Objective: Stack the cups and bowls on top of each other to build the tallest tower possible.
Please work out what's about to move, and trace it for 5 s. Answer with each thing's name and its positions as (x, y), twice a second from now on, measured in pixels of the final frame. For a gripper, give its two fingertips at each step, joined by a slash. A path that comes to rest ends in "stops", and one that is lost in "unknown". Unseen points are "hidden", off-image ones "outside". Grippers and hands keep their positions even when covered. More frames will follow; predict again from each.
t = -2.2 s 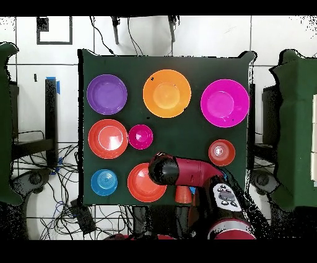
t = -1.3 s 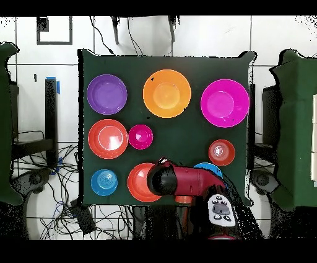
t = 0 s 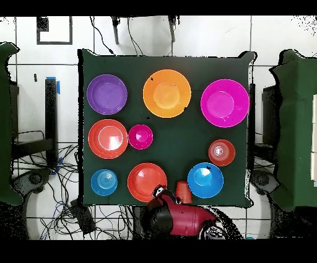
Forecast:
gripper: (166, 186)/(174, 192) (165, 197)/(173, 203) (166, 206)/(173, 212) (166, 211)/(173, 217) (166, 208)/(173, 214) (167, 206)/(174, 211) (168, 205)/(175, 210) (168, 206)/(175, 212) (168, 207)/(175, 212) (171, 197)/(178, 203) (171, 193)/(179, 198)

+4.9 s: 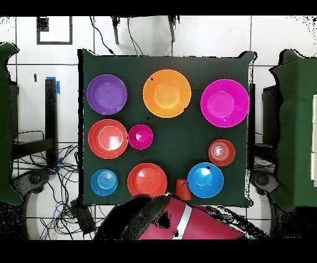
small red cup: (183, 190) (183, 189) (182, 188) (181, 185) (181, 180) (181, 176) (184, 171) (186, 167) (187, 164) (188, 160) (188, 156)
gripper: (171, 193)/(179, 198) (171, 192)/(179, 198) (170, 191)/(178, 196) (171, 188)/(178, 193) (171, 184)/(178, 189) (173, 179)/(180, 184) (175, 174)/(183, 179) (177, 169)/(185, 174) (178, 167)/(185, 172) (179, 163)/(187, 168) (179, 159)/(186, 164)

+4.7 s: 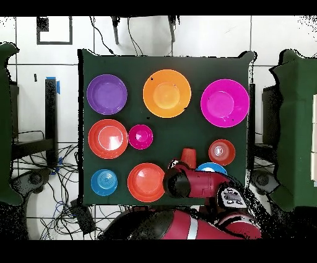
small red cup: (189, 159) (188, 154) (188, 150) (188, 149) (191, 150) (194, 152) (196, 153) (194, 151) stops
gripper: (179, 161)/(187, 166) (178, 157)/(186, 162) (175, 152)/(183, 156) (175, 152)/(182, 156) (176, 154)/(184, 158) (178, 155)/(185, 159) (178, 155)/(186, 160) (183, 157)/(183, 157) (184, 154)/(184, 154) (183, 153)/(185, 154) (180, 152)/(188, 156)

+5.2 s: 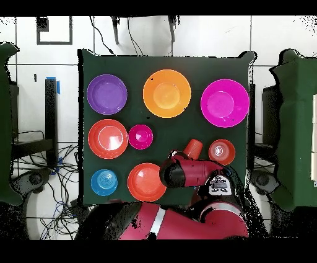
gripper: (181, 152)/(189, 156) (181, 151)/(189, 156) (181, 151)/(188, 155) (180, 150)/(188, 154) (179, 146)/(187, 150) (180, 143)/(188, 148) (179, 141)/(187, 146) (180, 143)/(188, 148) (178, 145)/(186, 150) (178, 145)/(186, 151) (185, 145)/(192, 150)

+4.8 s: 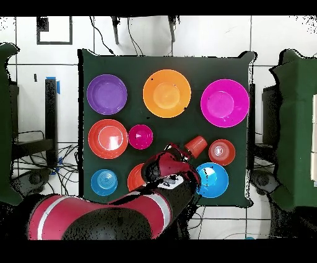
small red cup: (196, 146) (197, 145) (198, 142) (199, 142) stops
gripper: (181, 145)/(189, 150) (187, 142)/(194, 148) (188, 134)/(195, 140) (191, 134)/(193, 136) (194, 136)/(194, 136) (194, 136)/(194, 136) (191, 133)/(198, 139) (191, 133)/(198, 139) (191, 132)/(198, 138) (191, 131)/(198, 137) (190, 129)/(197, 135)

